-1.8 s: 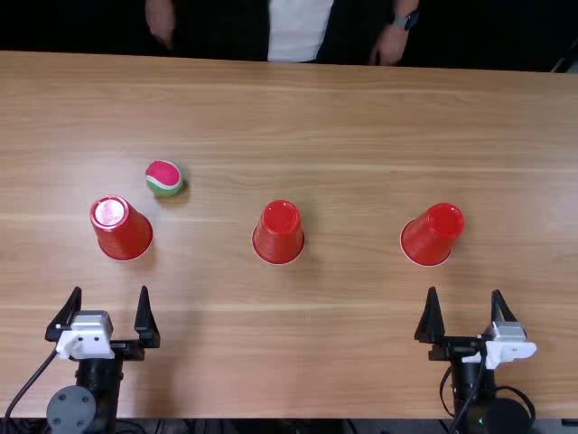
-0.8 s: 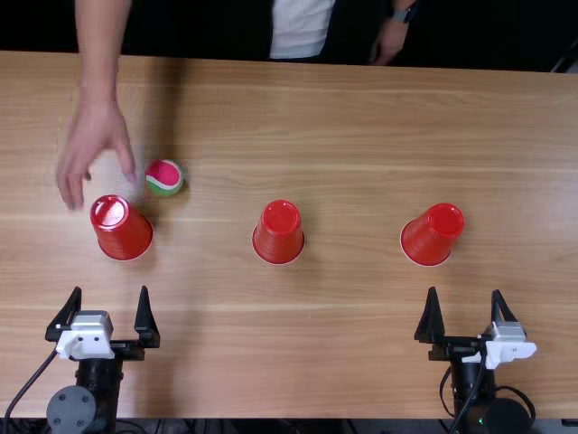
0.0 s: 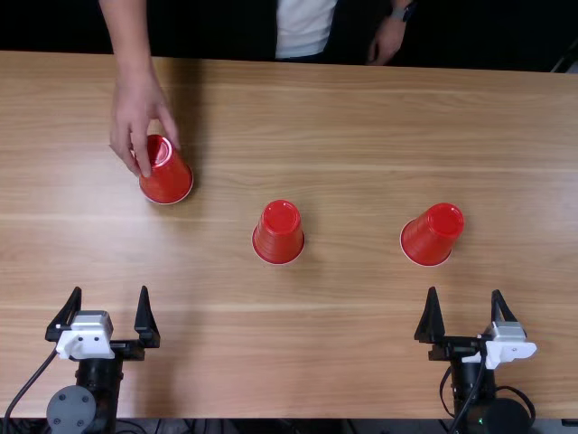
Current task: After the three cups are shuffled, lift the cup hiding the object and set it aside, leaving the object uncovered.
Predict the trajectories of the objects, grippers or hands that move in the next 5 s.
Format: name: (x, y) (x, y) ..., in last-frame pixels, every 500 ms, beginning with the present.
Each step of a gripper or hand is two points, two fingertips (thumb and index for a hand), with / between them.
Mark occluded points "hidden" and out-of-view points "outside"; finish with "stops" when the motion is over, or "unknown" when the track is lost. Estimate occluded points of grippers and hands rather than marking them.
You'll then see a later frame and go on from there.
red plastic cup: (164, 170) (146, 194) (129, 219) (142, 237) (195, 273) (248, 256) (280, 233) stops
red plastic cup: (278, 232) (278, 232) (278, 232) (262, 224) (213, 199) (164, 207) (138, 219) (170, 229) (256, 259) (343, 288) (363, 277)
red plastic cup: (432, 235) (432, 235) (432, 235) (432, 235) (432, 235) (432, 235) (432, 235) (411, 227) (349, 204) (288, 181) (222, 189)
hand on the left: (178, 149)/(147, 175) (163, 169)/(123, 196) (148, 188)/(99, 216) (132, 183)/(116, 208) (192, 226)/(191, 249) (250, 219)/(250, 235) (235, 187)/(229, 203) (180, 171)/(171, 198) (265, 211)/(260, 236) (350, 251)/(348, 273) (371, 240)/(369, 262)
hand on the right: (370, 60)/(372, 65) (369, 65)/(371, 74) (367, 71)/(369, 83) (305, 122)/(301, 145) (227, 147)/(225, 163) (179, 176)/(162, 186) (209, 180)/(192, 189) (292, 154)/(298, 168) (284, 149)/(295, 163) (276, 145)/(293, 159) (216, 173)/(219, 171)

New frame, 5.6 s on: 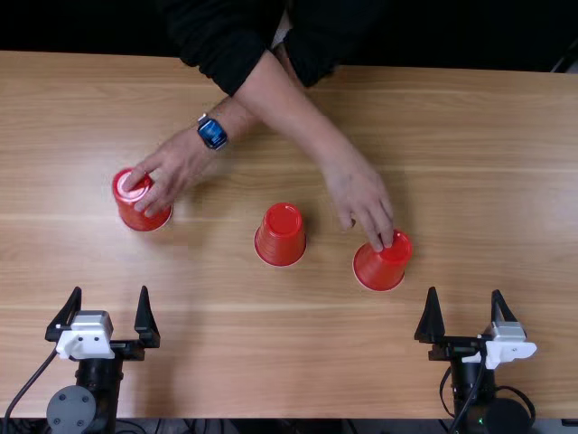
red plastic cup: (382, 260) (398, 230) (399, 228) (399, 228) (399, 228) (399, 228) (399, 228) (399, 228) hidden (399, 228) (399, 228)
red plastic cup: (142, 200) (127, 234) (131, 229) stops
hand on the left: (391, 222)/(389, 245) (404, 188)/(405, 210) (375, 127)/(390, 141) (203, 42)/(200, 46) (166, 32)/(159, 35) (178, 36)/(171, 40) (187, 40)/(183, 45) (190, 43)/(186, 49) stops
hand on the right: (139, 209)/(125, 188) (127, 215)/(114, 204) (181, 124)/(178, 137) (354, 43)/(356, 49) (372, 34)/(375, 39) (374, 41)/(375, 48) (380, 47)/(381, 54) (382, 46)/(383, 53) stops
robot's left gripper: (83, 287)/(145, 287) (83, 287)/(145, 287) (83, 287)/(145, 287) (83, 287)/(145, 287) (81, 288)/(145, 289) (53, 289)/(125, 288) (34, 282)/(114, 285) (38, 278)/(117, 275) (52, 277)/(128, 272) (59, 246)/(134, 242) (53, 251)/(127, 246)
robot's right gripper: (433, 287)/(495, 289) (433, 287)/(495, 289) (433, 287)/(495, 289) (433, 287)/(495, 289) (440, 286)/(503, 288) (458, 278)/(529, 280) (454, 276)/(524, 276) (433, 259)/(502, 252) (350, 233)/(411, 207) (305, 227)/(359, 199) (277, 232)/(328, 201)

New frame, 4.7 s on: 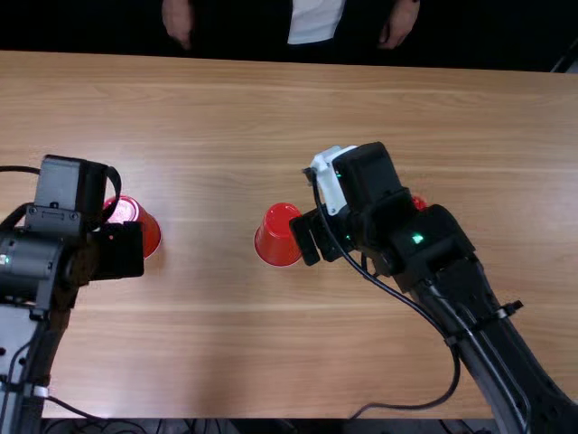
red plastic cup: (281, 235) (281, 235) (281, 235) (281, 235) (279, 237) (278, 224) (293, 241) (313, 266) (329, 287) (321, 282) (321, 283)
hand on the left: (191, 42)/(187, 49) (191, 44)/(188, 50) (192, 45)/(189, 52) (193, 46)/(190, 52) (192, 46)/(188, 52) (184, 45)/(179, 52) (175, 47)/(169, 53) (167, 48)/(158, 55) (166, 49)/(156, 56) (212, 45)/(203, 52) (237, 38)/(229, 45)
hand on the right: (381, 42)/(383, 48) (382, 43)/(383, 49) (382, 44)/(383, 51) (382, 44)/(383, 51) (382, 44)/(383, 51) (375, 49)/(376, 55) (368, 47)/(369, 53) (360, 43)/(362, 49) (360, 42)/(362, 48) (406, 54)/(407, 61) (433, 60)/(436, 66)
robot's left gripper: (51, 250)/(126, 244) (55, 252)/(129, 246) (57, 252)/(130, 247) (54, 253)/(127, 247) (54, 253)/(127, 247) (53, 258)/(127, 251) (51, 259)/(125, 252) (49, 264)/(124, 257) (46, 280)/(121, 272) stops
robot's right gripper: (292, 228)/(345, 198) (273, 227)/(322, 197) (262, 227)/(309, 198) (251, 236)/(295, 208) (258, 234)/(288, 216) (260, 227)/(288, 209) (289, 225)/(321, 205) (324, 286)/(354, 268) (316, 289)/(345, 272) (309, 287)/(347, 264) (311, 270)/(359, 241)

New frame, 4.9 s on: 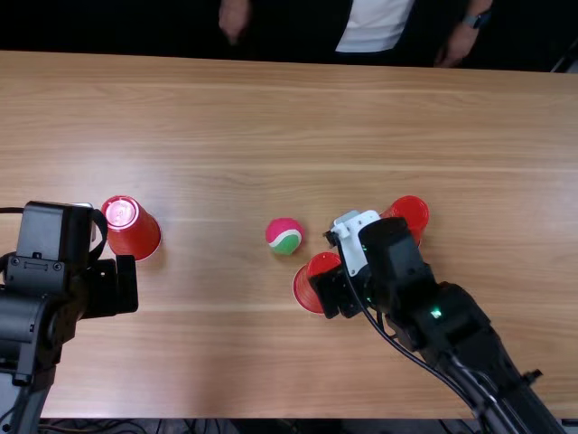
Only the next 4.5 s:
hand on the left: (242, 36)/(233, 43) (224, 42)/(219, 48) (193, 44)/(185, 51) (185, 42)/(176, 50) (197, 45)/(188, 51) (209, 49)/(201, 55) (217, 49)/(208, 55) stops
hand on the right: (437, 61)/(441, 67) (420, 57)/(422, 64) (386, 41)/(387, 48) (375, 33)/(376, 39) (384, 42)/(387, 49) (400, 44)/(404, 51) (406, 48)/(410, 54) (408, 52)/(411, 58) (410, 48)/(413, 54) (407, 57)/(410, 63)
robot's left gripper: (45, 281)/(121, 274) (43, 283)/(119, 275) (39, 305)/(115, 295) (45, 322)/(118, 312) (56, 344)/(123, 333) (62, 344)/(125, 333) (68, 289)/(133, 285) stops
robot's right gripper: (309, 279)/(353, 251) (368, 272)/(426, 251) (422, 303)/(488, 293) (441, 328)/(508, 327) (437, 342)/(505, 340) (429, 340)/(493, 338) (443, 295)/(512, 294) (426, 291)/(489, 290) stops

